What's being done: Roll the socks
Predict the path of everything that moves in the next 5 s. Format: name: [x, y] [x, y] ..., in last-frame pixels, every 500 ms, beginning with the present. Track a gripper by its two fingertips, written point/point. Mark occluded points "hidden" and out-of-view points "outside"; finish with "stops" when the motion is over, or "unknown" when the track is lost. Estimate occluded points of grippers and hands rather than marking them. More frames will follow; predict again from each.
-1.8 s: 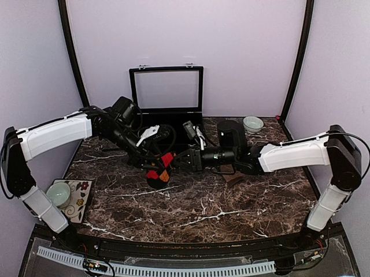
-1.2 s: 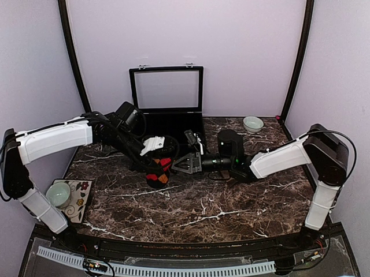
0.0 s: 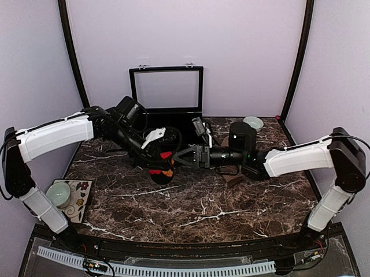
right gripper: [172, 156]/[172, 159] [175, 155]/[176, 160] [175, 157]/[177, 162] [174, 158]/[175, 165] [169, 161]/[169, 165] [170, 165]/[170, 169] [166, 164]/[167, 168] [182, 154]/[184, 157] [192, 147]/[194, 150] [175, 151]/[178, 157] [171, 150]/[173, 155]

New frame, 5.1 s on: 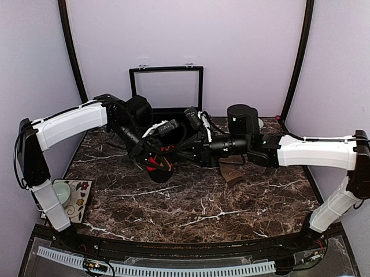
black red orange argyle sock: [162, 163] [163, 151] [163, 161] [163, 152] [166, 167] [164, 166] [162, 158] [163, 155] stops
left gripper: [165, 171]/[169, 167] [164, 159]/[167, 155] [166, 166]/[168, 162] [164, 159]/[168, 156] [171, 176]/[174, 172] [169, 175]/[172, 171] [167, 165]/[170, 162] [168, 162]/[170, 158] stops
right gripper: [171, 149]/[173, 154] [175, 147]/[175, 151] [173, 150]/[173, 154] [171, 148]/[173, 152] [174, 153]/[180, 158] [169, 154]/[174, 159] [170, 146]/[172, 150] stops

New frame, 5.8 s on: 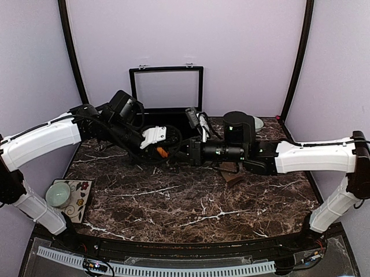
black red orange argyle sock: [160, 152] [161, 153] [161, 155] [160, 156] [159, 150] [160, 150] [161, 150] [162, 151] [160, 151] [158, 148] [158, 145]
left gripper: [163, 162]/[166, 158] [166, 166]/[169, 163] [166, 172]/[169, 169] [164, 174]/[168, 170] [162, 162]/[166, 158] [162, 160]/[166, 156] [162, 159]/[165, 155] [165, 165]/[168, 162] [164, 168]/[168, 165] [162, 164]/[165, 160] [160, 158]/[163, 154]

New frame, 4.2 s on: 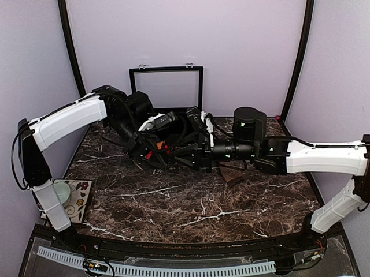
black red orange argyle sock: [158, 151] [158, 147] [157, 144] [159, 138] [158, 139] [157, 139] [161, 147] [162, 155] [157, 158] [156, 158] [154, 143]
left gripper: [162, 168]/[166, 164] [161, 162]/[165, 158] [159, 155]/[163, 152] [160, 151]/[163, 147] [159, 154]/[163, 151] [157, 155]/[161, 150] [149, 155]/[156, 143] [147, 154]/[153, 144] [149, 157]/[154, 151] [150, 156]/[154, 152] [150, 142]/[153, 138]
right gripper: [168, 149]/[170, 156] [165, 146]/[167, 151] [162, 147]/[163, 151] [162, 145]/[159, 153] [159, 140]/[158, 147] [158, 138]/[158, 145] [164, 144]/[165, 151] [163, 151]/[167, 157] [160, 153]/[162, 159] [158, 153]/[161, 159] [164, 148]/[167, 153]

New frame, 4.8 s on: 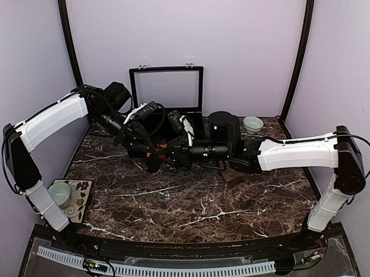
black red orange argyle sock: [157, 155] [146, 116] [146, 112] [144, 114] [143, 120] [143, 121] [143, 123] stops
left gripper: [153, 153]/[156, 150] [143, 116]/[145, 110] [144, 113]/[146, 108] [144, 116]/[146, 111] [146, 121]/[147, 117] [144, 123]/[146, 119] [149, 111]/[152, 108] [153, 104]/[154, 101] [151, 101]/[155, 93] [154, 104]/[156, 92] [158, 106]/[159, 95]
right gripper: [156, 152]/[159, 158] [183, 137]/[184, 140] [196, 139]/[196, 143] [196, 144]/[197, 148] [195, 143]/[196, 146] [194, 144]/[194, 147] [192, 145]/[193, 149] [191, 147]/[192, 150] [190, 148]/[191, 152] [190, 147]/[191, 151] [193, 146]/[193, 149]

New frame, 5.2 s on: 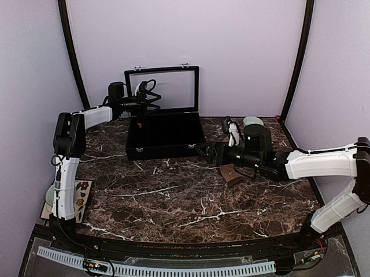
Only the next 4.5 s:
brown sock: [229, 161] [229, 161] [227, 160] [221, 158] [217, 158] [215, 161] [211, 169] [207, 176] [209, 174] [210, 171]
left gripper: [161, 108]/[161, 96] [174, 118]/[175, 114] [143, 131]/[147, 127] [142, 162]/[146, 158] [161, 185]/[164, 183] [162, 185]/[166, 183] [156, 187]/[160, 185] [168, 205]/[171, 203] [174, 207]/[178, 205] [181, 209]/[185, 207]
right gripper: [194, 145]/[195, 149] [213, 145]/[215, 150] [227, 174]/[228, 179] [213, 183]/[214, 188] [208, 175]/[209, 179] [206, 169]/[207, 173] [197, 179]/[198, 183] [202, 173]/[203, 176] [208, 167]/[209, 170] [214, 161]/[215, 164]

